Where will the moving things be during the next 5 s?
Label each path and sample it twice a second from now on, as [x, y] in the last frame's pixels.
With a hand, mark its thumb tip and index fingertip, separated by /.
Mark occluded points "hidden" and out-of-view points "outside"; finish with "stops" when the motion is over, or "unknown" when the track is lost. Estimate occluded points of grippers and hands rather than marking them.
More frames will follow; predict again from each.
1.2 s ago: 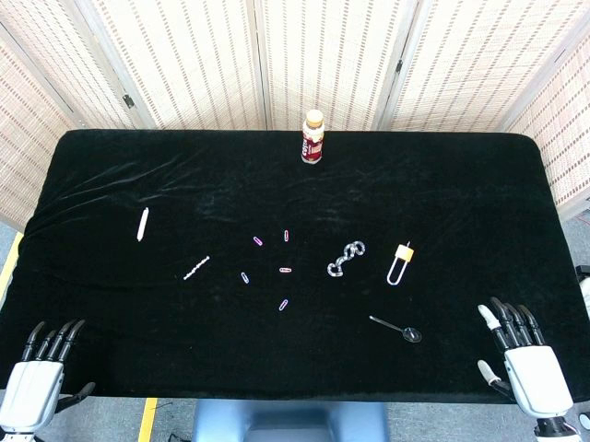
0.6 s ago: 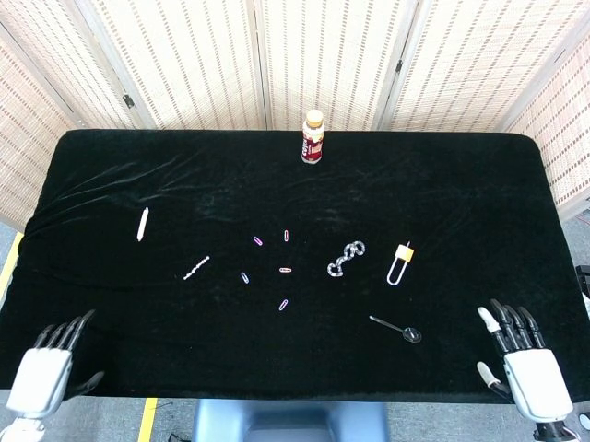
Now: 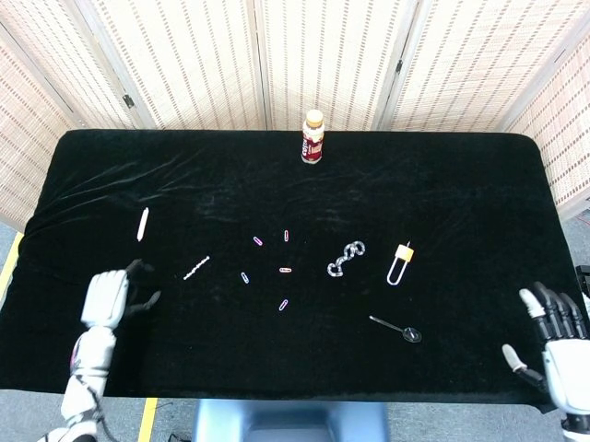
silver beaded magnetic rod: [196, 268] [196, 268] [196, 268] [195, 267] [192, 261] [209, 264] [238, 275] [235, 277] [230, 277] [183, 261] [184, 268]
blue paper clip: [245, 277] [245, 277] [245, 277] [245, 277] [245, 277] [245, 277] [245, 277] [245, 277] [240, 275] [191, 257] [193, 264]
left robot hand: [159, 293]/[150, 268] [198, 280]/[194, 261] [196, 278]/[191, 264] [194, 276]/[189, 267] [191, 269]/[185, 262] [206, 272]/[201, 264] [233, 283]/[230, 274] [230, 284]/[228, 275] [226, 285]/[223, 275] [179, 269]/[173, 260] [180, 277]/[175, 267]
right robot hand: [505, 346]/[523, 291] [529, 337]/[557, 280] [533, 340]/[561, 282] [532, 340]/[561, 283] [532, 340]/[560, 283] [537, 342]/[568, 285] [547, 344]/[584, 289] [555, 345]/[588, 291] [554, 345]/[588, 291] [545, 343]/[580, 287] [535, 343]/[566, 286]

